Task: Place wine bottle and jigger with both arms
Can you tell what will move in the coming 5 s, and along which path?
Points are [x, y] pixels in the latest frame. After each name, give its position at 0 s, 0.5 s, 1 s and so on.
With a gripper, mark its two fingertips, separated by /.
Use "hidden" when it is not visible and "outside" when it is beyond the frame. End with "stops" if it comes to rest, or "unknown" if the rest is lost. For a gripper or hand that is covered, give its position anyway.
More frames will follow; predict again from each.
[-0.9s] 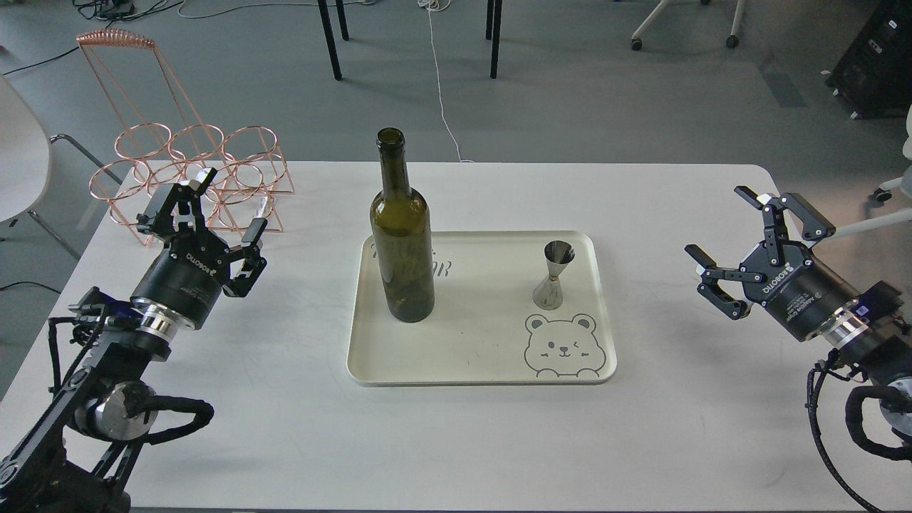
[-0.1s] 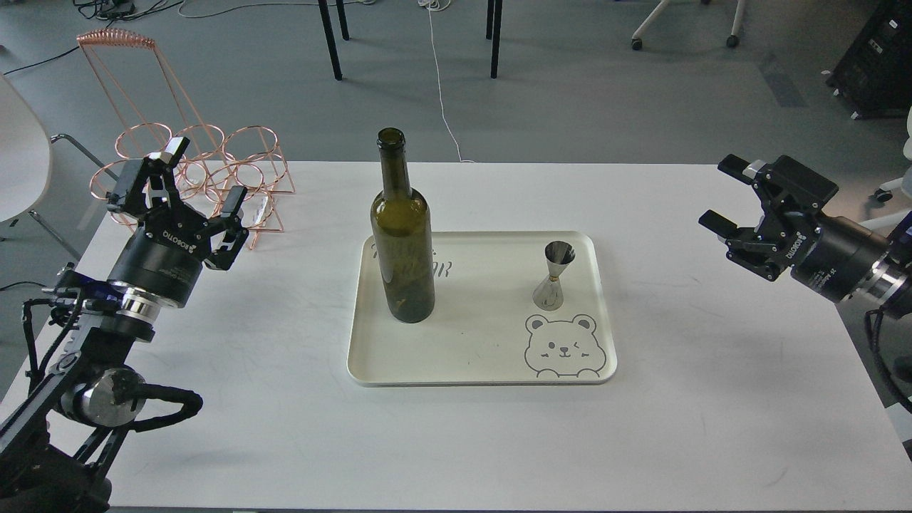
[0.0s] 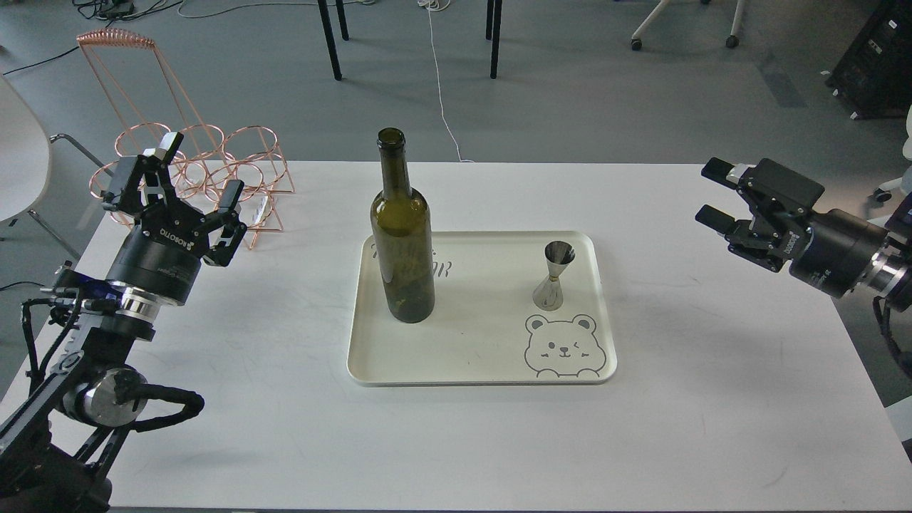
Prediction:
steel jigger: [553, 275] [553, 275] [553, 275] [559, 270] [589, 243] [626, 217] [708, 256] [726, 278] stops
robot's left gripper: [182, 136]/[243, 180] [183, 131]/[246, 175] [185, 128]/[250, 172] [181, 126]/[246, 170] [180, 124]/[246, 168] [179, 123]/[246, 167] [182, 119]/[250, 164] [185, 118]/[252, 163] [188, 115]/[256, 160] [186, 114]/[253, 160] [280, 140]/[293, 168]
robot's right gripper: [700, 171]/[696, 211] [641, 272]/[678, 249] [569, 295]/[604, 260] [527, 279]/[553, 257] [528, 272]/[537, 265] [616, 206]/[626, 201] [699, 251]/[713, 247] [707, 264]/[730, 257] [719, 282]/[765, 269] [749, 282]/[781, 295] [761, 130]/[727, 185]

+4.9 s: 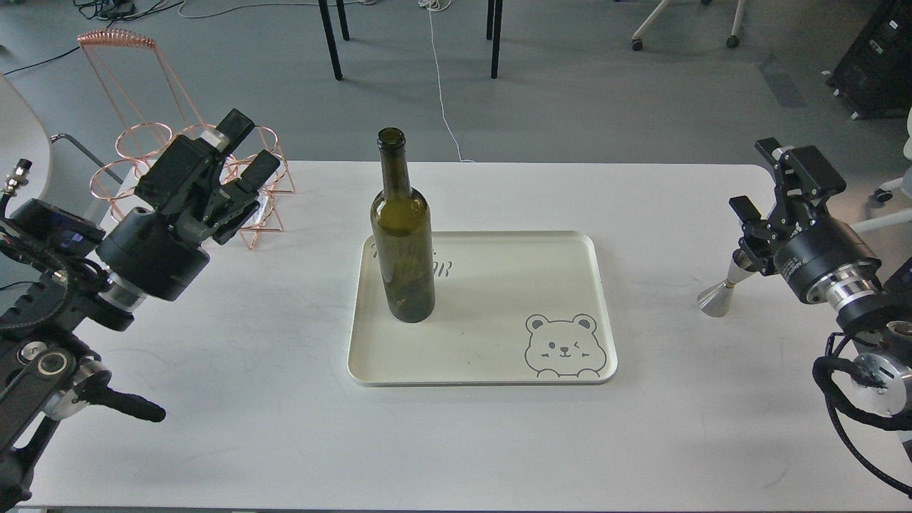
dark green wine bottle: [403, 237] [403, 237] [403, 237] [404, 237] [398, 182] [271, 56] [219, 75] [212, 86] [208, 101] [217, 139] [220, 158]
robot's left gripper: [249, 120]/[281, 160] [364, 205]/[327, 168] [403, 198]/[366, 160] [441, 182]/[430, 171] [428, 127]/[424, 124] outside outside outside [213, 6]/[205, 3] [225, 51]/[204, 43] [239, 82]/[189, 67]
robot's right gripper: [763, 142]/[737, 196] [746, 140]/[709, 194] [747, 143]/[710, 197] [749, 147]/[713, 201] [749, 149]/[713, 203] [746, 151]/[710, 204] [745, 151]/[709, 204] [745, 151]/[709, 204] [746, 150]/[710, 204] [745, 159]/[709, 211] [743, 162]/[707, 214]

